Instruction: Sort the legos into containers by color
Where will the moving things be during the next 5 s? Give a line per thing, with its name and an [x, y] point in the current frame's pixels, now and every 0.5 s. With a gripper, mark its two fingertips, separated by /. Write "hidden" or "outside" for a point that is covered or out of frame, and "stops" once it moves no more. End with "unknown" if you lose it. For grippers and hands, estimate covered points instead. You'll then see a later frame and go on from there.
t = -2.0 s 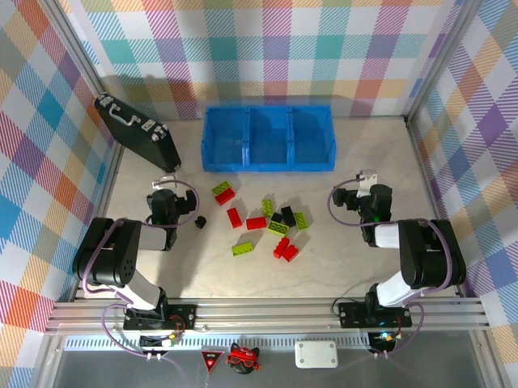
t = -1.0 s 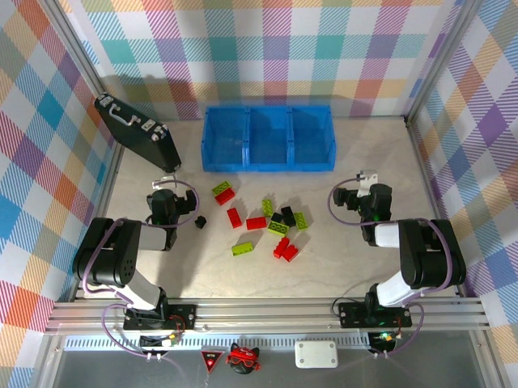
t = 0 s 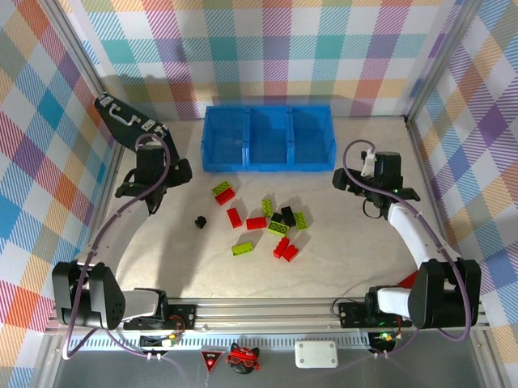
red lego brick: [290, 253] [290, 253] [290, 253] [290, 253] hidden [290, 253] [290, 253] hidden hidden hidden [307, 157]
robot's left gripper: [153, 175]/[182, 167] [161, 187]/[190, 183] [165, 186]/[193, 182] [164, 186]/[193, 182] [160, 186]/[189, 182] stops
robot's right gripper: [336, 177]/[357, 182] [311, 200]/[330, 202] [295, 230]/[313, 229] [288, 253]/[306, 249] [285, 260]/[301, 251] [283, 260]/[297, 249] [285, 259]/[296, 250] [287, 256]/[298, 248] [283, 230]/[294, 223] [296, 177]/[308, 174] [304, 156]/[316, 155]

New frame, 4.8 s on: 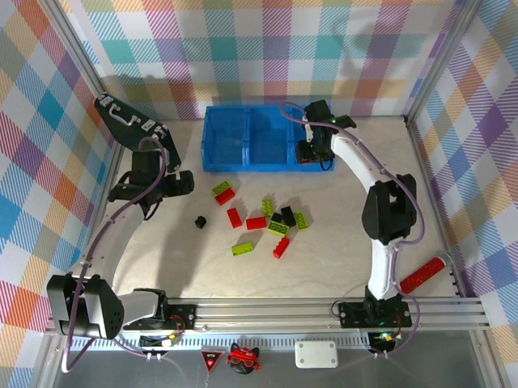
robot's left gripper: [156, 184]/[186, 180] [164, 185]/[192, 180] [165, 185]/[193, 180] [167, 185]/[195, 181] [185, 202]/[214, 198] [208, 231]/[238, 226] [222, 245]/[252, 240] [228, 249]/[256, 244] [230, 253]/[252, 249] [231, 252]/[249, 249] [232, 228]/[250, 226]
robot's right gripper: [301, 160]/[314, 158] [303, 157]/[314, 157] [300, 158]/[314, 157] [304, 149]/[320, 149] [310, 167]/[326, 167] [312, 173]/[328, 173] [312, 179]/[328, 178] stops

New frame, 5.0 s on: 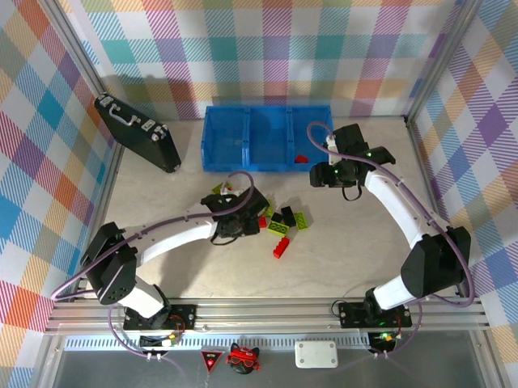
robot's left gripper: [232, 227]/[250, 225] [242, 177]/[259, 174] [261, 155]/[277, 153] [263, 159]/[280, 157] [260, 156]/[280, 154] [243, 158]/[264, 155] [217, 185]/[238, 181] [201, 198]/[221, 194] [186, 221]/[204, 217] [192, 225]/[208, 221] [195, 224]/[207, 222]
robot's right gripper: [315, 180]/[331, 180] [321, 186]/[338, 186] [327, 195]/[344, 195] [328, 195]/[346, 196] [325, 195]/[341, 196] [301, 207]/[315, 206] [289, 208]/[303, 207] [289, 208]/[303, 206] [289, 206]/[303, 204] stops

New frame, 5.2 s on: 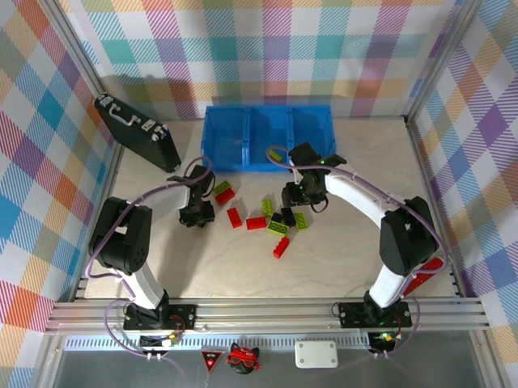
small black lego brick: [201, 221] [203, 208] [218, 166] [221, 162] stops
robot's left gripper: [196, 223]/[206, 221] [199, 209]/[208, 206] [212, 167]/[221, 164] [217, 156]/[226, 154] [218, 158]/[230, 156] [214, 152]/[227, 149] [205, 175]/[219, 172] [204, 184]/[218, 180] stops
robot's right gripper: [288, 204]/[302, 202] [289, 203]/[303, 201] [297, 203]/[312, 201] [304, 206]/[320, 204] [306, 209]/[322, 206] [301, 212]/[316, 209] [296, 214]/[310, 212] [299, 228]/[313, 227] stops

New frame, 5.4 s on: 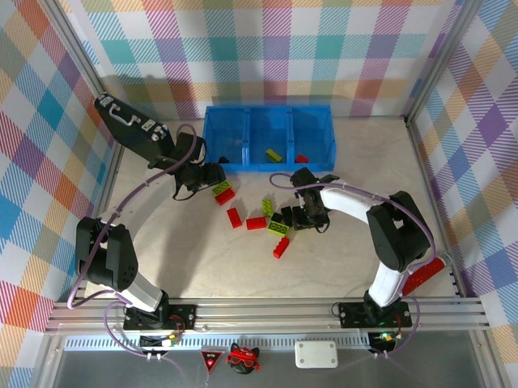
lime green lego brick: hidden [303, 218] [303, 218] [288, 186] [270, 161] [263, 157] [260, 157] stops
robot's left gripper: [207, 183]/[220, 177] [206, 182]/[220, 177] [206, 181]/[219, 176] [201, 192]/[215, 187] [201, 213]/[217, 208] [199, 216]/[217, 209] [199, 213]/[217, 208] [203, 209]/[221, 204] [216, 208]/[234, 203] [225, 216]/[241, 212] [228, 221]/[241, 218]
robot's right gripper: [300, 228]/[309, 227] [298, 224]/[310, 223] [298, 221]/[308, 220] [289, 191]/[298, 190] [266, 162]/[275, 161] [259, 156]/[268, 155] [257, 154]/[269, 152] [256, 150]/[269, 148] [271, 177]/[285, 175] [285, 189]/[299, 186] [286, 193]/[300, 190]

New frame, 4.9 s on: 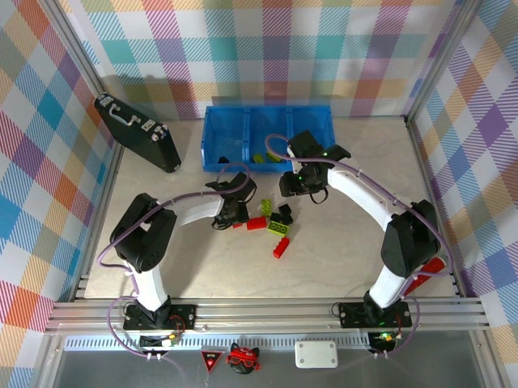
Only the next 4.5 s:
red lego brick: [234, 217] [235, 217] [246, 203] [261, 187] [309, 150] [314, 145] stops
robot's left gripper: [227, 221]/[241, 218] [229, 221]/[238, 219] [241, 203]/[249, 202] [274, 183]/[282, 183] [299, 161]/[307, 160] [312, 145]/[319, 144] [311, 146]/[323, 145] [303, 143]/[315, 143] [272, 162]/[285, 161] [233, 188]/[247, 187]
robot's right gripper: [286, 192]/[300, 189] [287, 194]/[301, 192] [294, 193]/[309, 191] [331, 195]/[347, 196] [338, 203]/[354, 204] [345, 205]/[362, 206] [347, 206]/[364, 207] [336, 205]/[352, 206] [318, 207]/[332, 208] [292, 208]/[305, 208]

